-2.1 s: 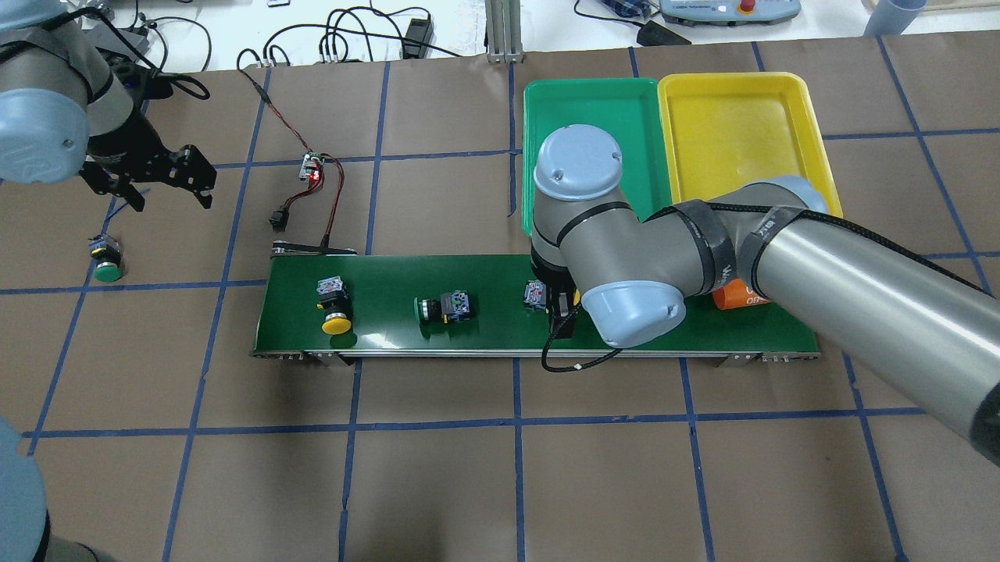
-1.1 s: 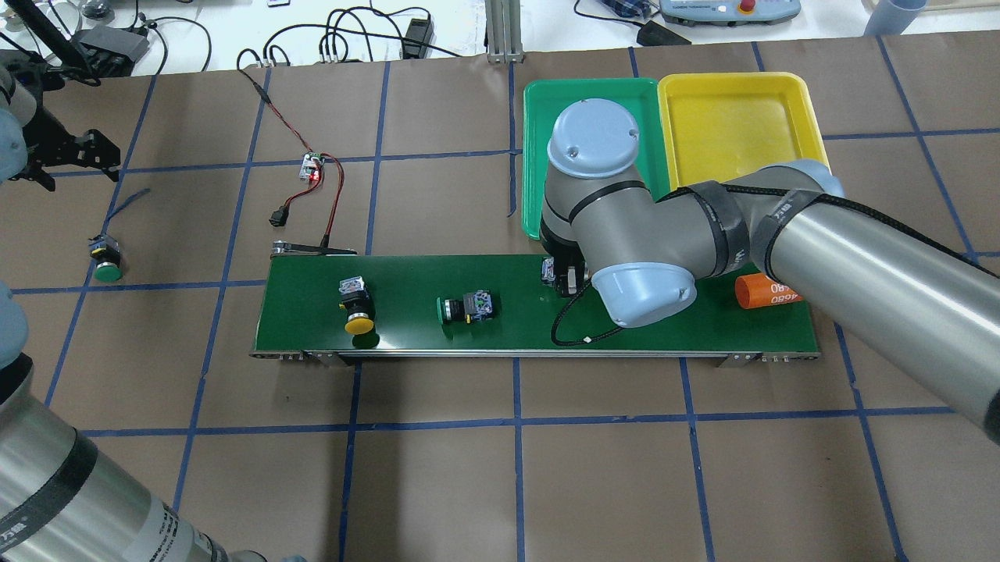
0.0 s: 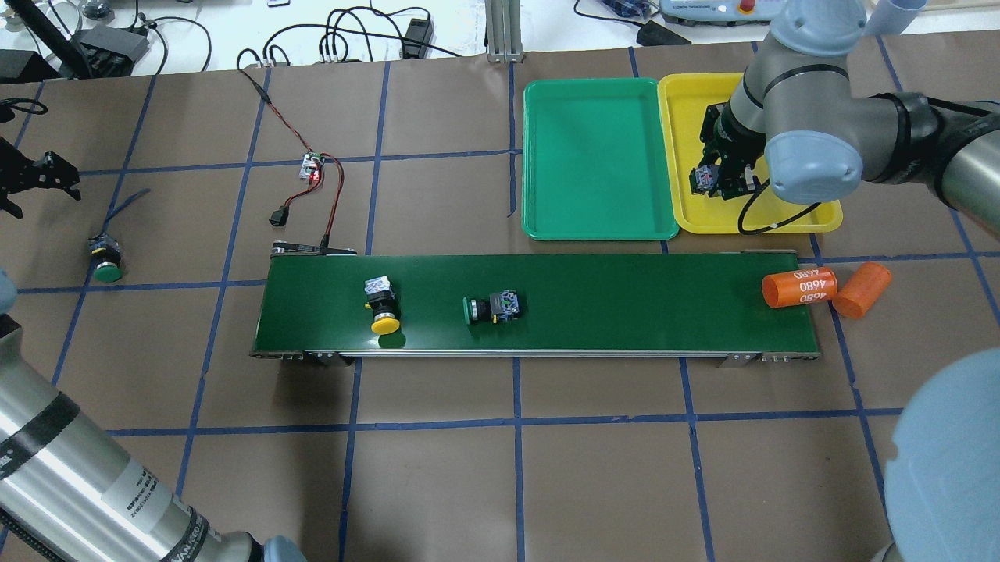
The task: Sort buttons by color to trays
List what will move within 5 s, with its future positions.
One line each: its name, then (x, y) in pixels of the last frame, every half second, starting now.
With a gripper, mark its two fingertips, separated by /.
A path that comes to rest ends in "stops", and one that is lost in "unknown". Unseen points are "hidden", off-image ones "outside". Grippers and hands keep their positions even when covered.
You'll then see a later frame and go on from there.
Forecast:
green push button: (492, 308) (502, 308) (515, 308) (525, 308) (536, 308) (547, 308) (557, 308) (570, 308) (577, 303) (582, 269) (592, 210)
yellow push button: (381, 306) (393, 306) (404, 306) (414, 306) (425, 306) (437, 306) (448, 306) (459, 306) (470, 306) (480, 306) (492, 306)
green push button: (106, 259) (106, 259) (106, 259) (106, 258) (103, 253) (145, 239) (232, 270) (286, 291) (320, 301) (336, 302) (346, 301)
orange cylinder with white print: (800, 287) (823, 293) (839, 271) (833, 267) (834, 267) (834, 267) (834, 267) hidden hidden hidden (834, 267)
plain orange cylinder: (862, 289) (862, 289) (889, 295) (908, 310) (922, 319) (928, 325) (931, 326) hidden hidden hidden (933, 328)
robot's left gripper: (23, 212)/(76, 196) (61, 218)/(111, 201) (73, 238)/(124, 220) (81, 266)/(125, 248) (99, 262)/(116, 255) (140, 246)/(158, 239) (228, 274)/(247, 269) (296, 294)/(315, 292) (310, 306)/(330, 303) (299, 286)/(353, 280) (266, 250)/(333, 241)
robot's right gripper: (705, 167)/(713, 192) (717, 163)/(725, 186) (723, 166)/(734, 196) (717, 143)/(733, 193) (666, 156)/(682, 211) (597, 205)/(606, 262) (582, 234)/(589, 289) (584, 262)/(592, 315) (586, 275)/(594, 321) (589, 275)/(594, 298) (602, 193)/(608, 216)

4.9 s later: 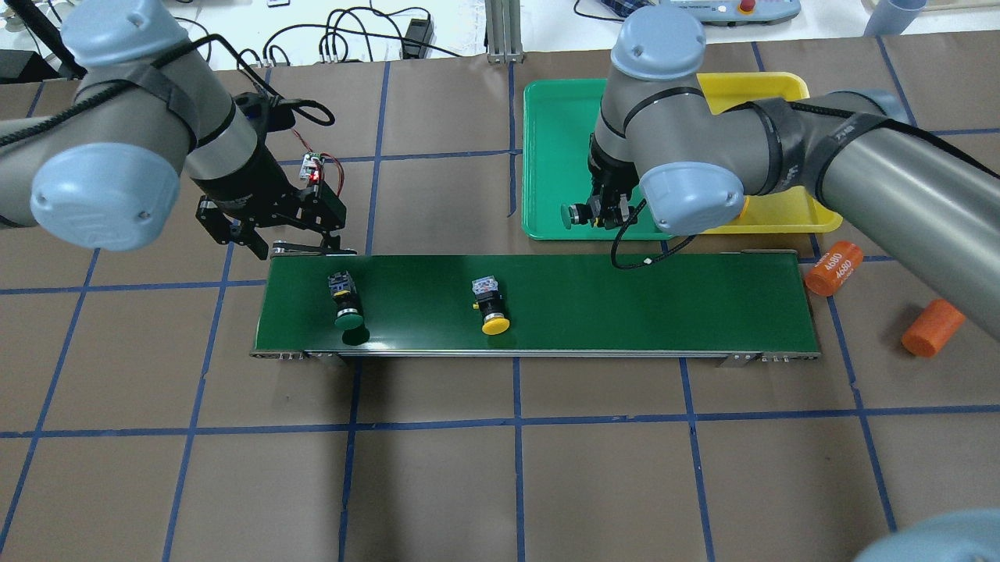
green push button: (591, 214) (606, 177) (608, 185) (608, 190) (608, 190) hidden hidden hidden hidden hidden hidden
yellow push button: (491, 306) (501, 306) (512, 306) (523, 306) (535, 306) (546, 306) (557, 306) (569, 306) (582, 306) (594, 306) (636, 264)
green push button: (345, 301) (355, 301) (367, 301) (377, 301) (388, 301) (399, 301) (410, 301) (422, 301) (433, 301) (444, 301) (456, 301)
robot's left gripper: (270, 254)/(336, 246) (214, 225)/(291, 217) (205, 222)/(284, 213) (214, 220)/(295, 212) stops
robot's right gripper: (599, 201)/(605, 224) (615, 162)/(620, 182) (614, 141)/(627, 182) (614, 125)/(647, 168) (603, 138)/(661, 166) (572, 184)/(639, 188) (580, 213)/(644, 203) (577, 260)/(641, 254) (559, 286)/(620, 281) (566, 298)/(617, 295) (598, 282)/(625, 281)

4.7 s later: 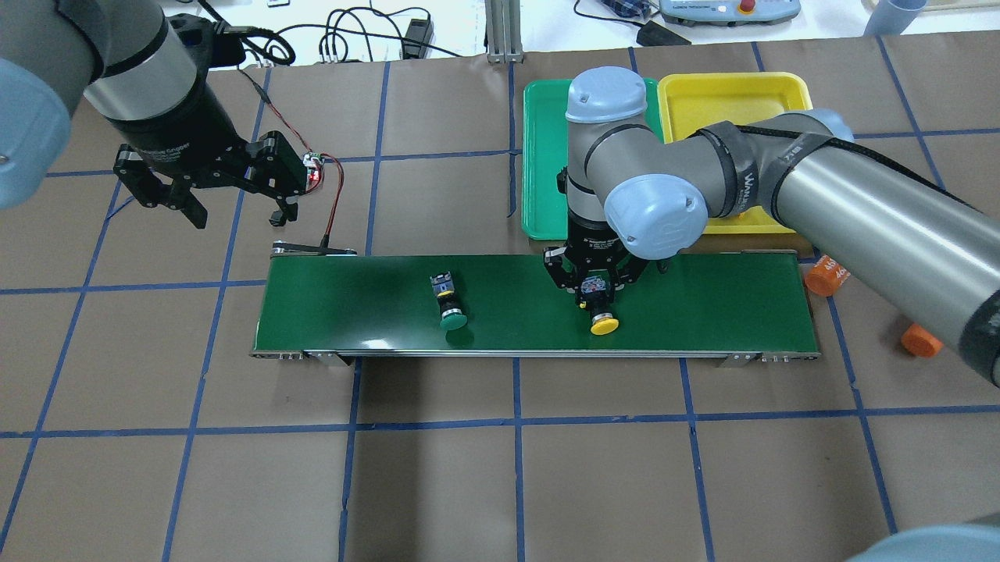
yellow push button: (598, 306) (655, 242) (712, 180) (753, 159) (759, 167) (755, 173) (755, 173) (755, 173) (755, 173) (755, 173) hidden
green push button: (448, 301) (460, 301) (471, 301) (482, 301) (492, 301) (504, 301) (515, 301) (527, 301) (539, 301) (551, 301) (564, 301)
robot's right gripper: (580, 299)/(611, 297) (619, 258)/(646, 258) (696, 171)/(724, 171) (745, 151)/(770, 148) (743, 155)/(779, 151) (733, 148)/(794, 140) (731, 160)/(805, 147) (694, 186)/(769, 176) (635, 190)/(705, 184) (581, 213)/(647, 208) (551, 260)/(614, 255)

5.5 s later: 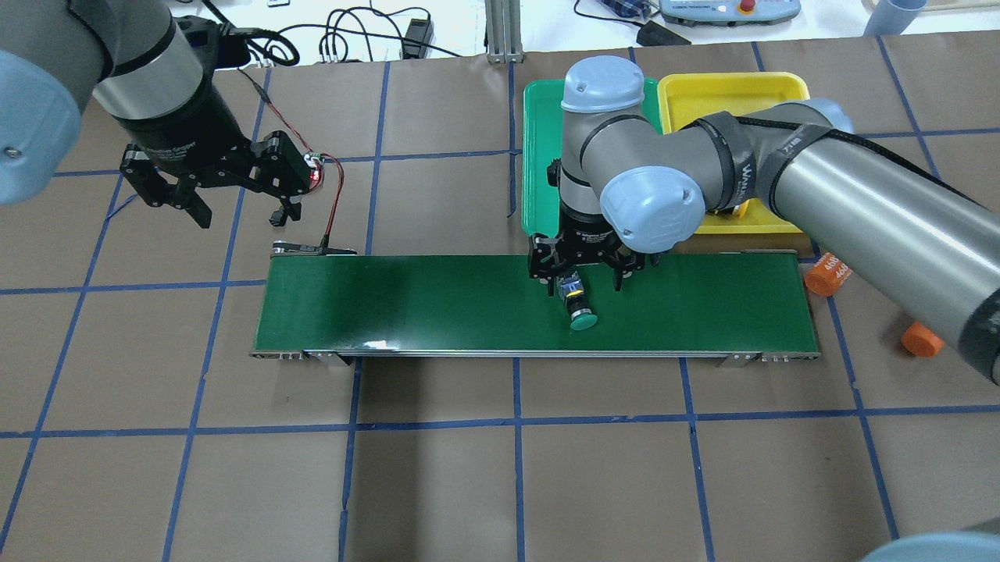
green push button: (577, 301) (585, 292) (594, 283) (608, 244) (625, 197) (637, 172) (641, 184) (645, 191) stops
robot's right gripper: (554, 290)/(615, 286) (566, 296)/(608, 293) (581, 280)/(603, 279) (612, 207)/(634, 209) (622, 155)/(642, 156) (631, 164)/(650, 166) (623, 167)/(662, 170) (627, 152)/(686, 157) (657, 158)/(732, 163) (674, 173)/(756, 178) (681, 181)/(765, 186)

